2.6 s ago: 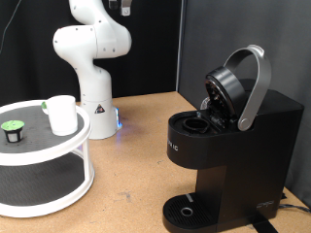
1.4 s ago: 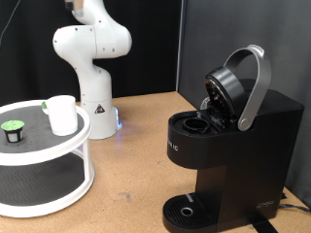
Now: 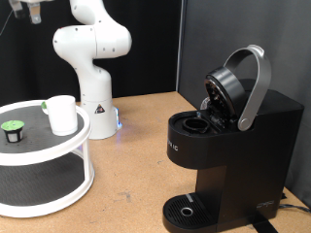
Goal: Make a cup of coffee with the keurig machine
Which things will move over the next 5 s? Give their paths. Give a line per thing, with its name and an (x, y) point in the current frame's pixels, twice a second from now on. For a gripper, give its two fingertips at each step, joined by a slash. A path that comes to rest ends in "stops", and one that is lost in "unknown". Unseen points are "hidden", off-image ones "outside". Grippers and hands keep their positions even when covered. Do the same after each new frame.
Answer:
white robot gripper: (20, 17)/(36, 23) (16, 30)/(36, 33) (12, 49)/(35, 51) (7, 65)/(32, 67) (2, 75)/(25, 80) (0, 84)/(22, 89) (0, 92)/(22, 98) (0, 108)/(25, 115) (1, 116)/(27, 123) (2, 118)/(25, 125) (3, 121)/(23, 127)

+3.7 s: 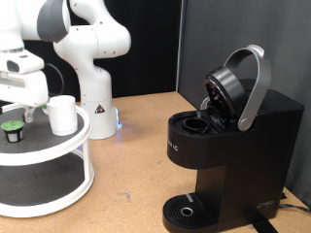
green-topped coffee pod: (13, 131) (12, 131) (11, 130) (10, 128) (6, 116) (10, 106) (24, 100) (43, 90) (65, 79) (82, 72) (110, 62)
white robot gripper: (0, 115)/(28, 122) (1, 117)/(26, 124) (2, 119)/(24, 126) (3, 119)/(21, 125) (1, 108)/(16, 113) (4, 98)/(19, 102) (17, 91)/(31, 94) (36, 82)/(48, 83) (57, 71)/(67, 71) (75, 64)/(83, 64) (101, 54)/(110, 52)

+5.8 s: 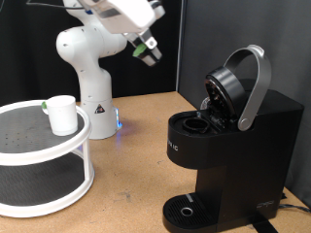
green-topped coffee pod: (147, 53) (173, 59) (177, 61) (181, 78) (185, 96) (189, 108) (192, 116) (195, 125) stops
white robot gripper: (139, 45)/(153, 47) (165, 50)/(179, 52) (169, 51)/(183, 54) (173, 69)/(188, 74) (178, 87)/(193, 93) (182, 97)/(197, 105) (184, 102)/(201, 111) (186, 107)/(205, 118) (180, 100)/(199, 110) (172, 91)/(190, 98) (165, 81)/(182, 87)

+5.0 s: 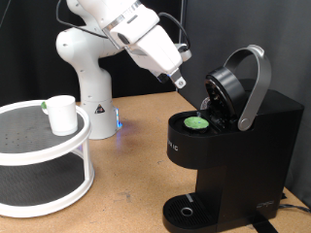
white robot gripper: (165, 81)/(182, 87) (171, 65)/(188, 69) (176, 48)/(194, 52) (193, 35)/(214, 37) (217, 29)/(243, 32) (230, 24)/(256, 30) (245, 22)/(273, 30) (258, 32)/(288, 39) (262, 43)/(282, 48) (259, 44)/(271, 48) (255, 45)/(261, 48)

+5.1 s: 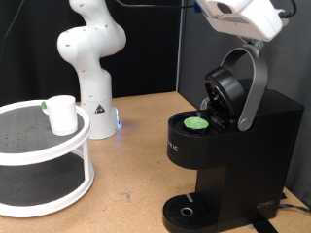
black Keurig lid with silver handle: (235, 87) (224, 89) (214, 99) (208, 107) (207, 110) (207, 112) (207, 115) stops
white robot gripper: (254, 46)/(259, 48) (232, 47)/(237, 49) (206, 66)/(210, 67) (189, 81)/(192, 81) (181, 88)/(184, 88) (178, 94)/(181, 94) (175, 100)/(178, 100) (173, 105)/(176, 105) (176, 92)/(179, 92) (161, 79)/(162, 81) (141, 67)/(141, 71)

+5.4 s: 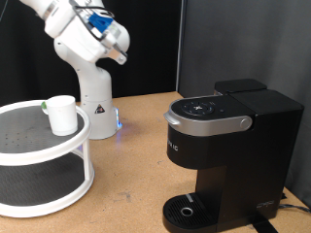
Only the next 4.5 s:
white robot gripper: (125, 58)/(123, 63) (106, 50)/(104, 53) (90, 45)/(87, 50) (73, 38)/(70, 43) (61, 35)/(57, 41) (41, 31)/(37, 36) (38, 39)/(33, 44) (42, 59)/(36, 64) (46, 77)/(34, 85) (50, 83)/(32, 94)

